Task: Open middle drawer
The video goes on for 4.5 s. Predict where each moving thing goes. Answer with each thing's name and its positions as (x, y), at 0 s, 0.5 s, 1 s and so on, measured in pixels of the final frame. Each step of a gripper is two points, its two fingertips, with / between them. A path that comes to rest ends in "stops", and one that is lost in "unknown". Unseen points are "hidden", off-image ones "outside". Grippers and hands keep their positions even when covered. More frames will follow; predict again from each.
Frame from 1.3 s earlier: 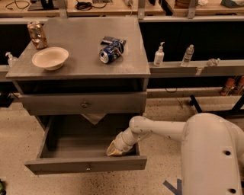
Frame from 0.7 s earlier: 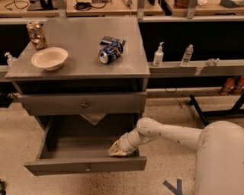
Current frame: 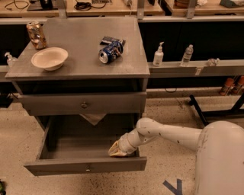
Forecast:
robot gripper: (109, 153)/(110, 155) (109, 153)/(110, 155) (109, 153)/(110, 155) (109, 153)/(110, 155) (108, 152)/(109, 155) (108, 146)/(110, 157) (109, 141)/(110, 161) (107, 150)/(108, 157) (107, 153)/(108, 155) (106, 152)/(108, 154)

